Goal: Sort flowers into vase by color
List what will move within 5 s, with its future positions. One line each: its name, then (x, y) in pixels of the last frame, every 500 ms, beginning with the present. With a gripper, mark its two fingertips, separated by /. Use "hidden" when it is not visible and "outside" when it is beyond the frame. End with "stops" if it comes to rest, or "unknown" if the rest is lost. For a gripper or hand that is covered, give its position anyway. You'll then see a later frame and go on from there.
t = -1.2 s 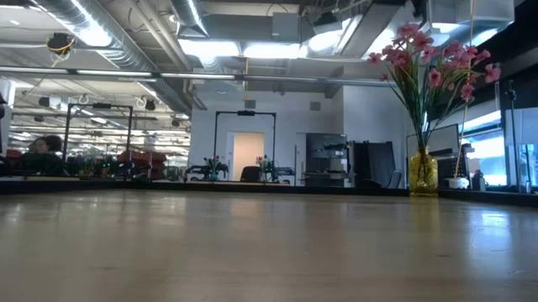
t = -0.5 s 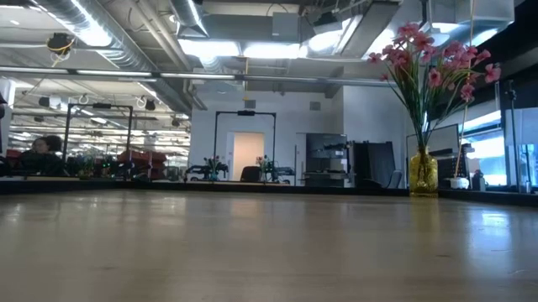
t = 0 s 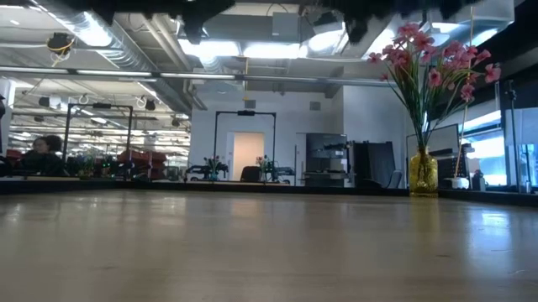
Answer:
robot's left gripper: (238, 4)/outside (218, 54)/(215, 40) (207, 50)/(198, 37) (197, 61)/(186, 51) (190, 79)/(184, 71) (162, 74)/(154, 65) (150, 69)/(138, 59) (132, 71)/(119, 60) stops
robot's right gripper: outside (347, 65)/(346, 66) (366, 59)/(365, 60) (458, 11)/(455, 13) (444, 74)/(442, 75) (445, 90)/(443, 91) stops

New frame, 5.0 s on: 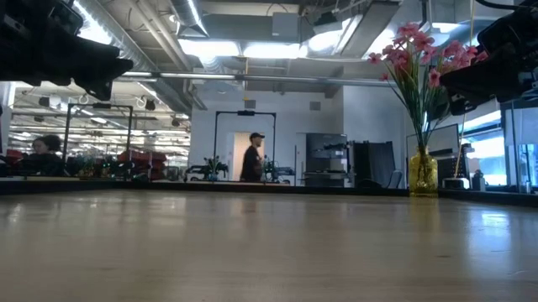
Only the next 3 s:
robot's right gripper: (446, 89)/(443, 90) (446, 89)/(443, 90) (446, 89)/(444, 90) (432, 94)/(431, 95) (432, 100)/(430, 101) (435, 85)/(433, 86) (435, 76)/(433, 78)

